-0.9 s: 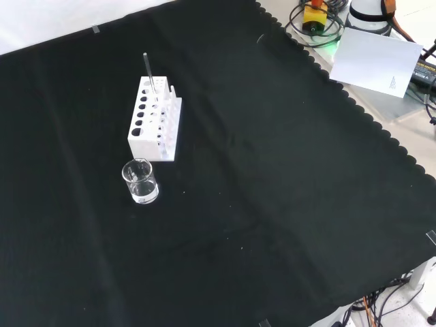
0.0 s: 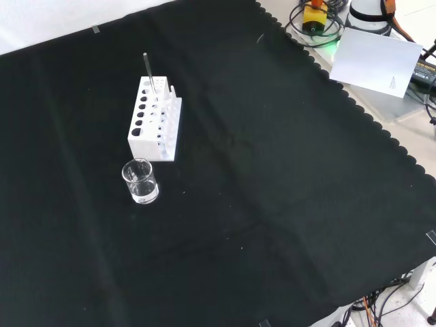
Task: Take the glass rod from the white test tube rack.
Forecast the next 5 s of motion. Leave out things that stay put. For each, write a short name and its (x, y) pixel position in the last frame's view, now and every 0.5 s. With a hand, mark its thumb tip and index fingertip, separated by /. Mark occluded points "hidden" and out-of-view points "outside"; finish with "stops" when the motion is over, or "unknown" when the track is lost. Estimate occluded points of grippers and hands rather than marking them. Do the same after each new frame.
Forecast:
white robot hand: outside outside outside outside outside (166, 20)/(132, 15) (159, 29)/(127, 24) (153, 46)/(123, 44) (156, 53)/(128, 51) (159, 59)/(133, 57) (159, 63)/(138, 61)

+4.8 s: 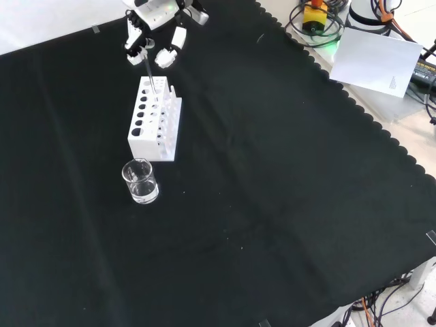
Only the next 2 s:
clear glass rod: (153, 87) (154, 87) (152, 81) (143, 62) (134, 48)
white robot hand: (161, 63)/(136, 61) (157, 63)/(141, 61) (153, 55)/(141, 53) (151, 33)/(138, 28) (151, 17)/(138, 10)

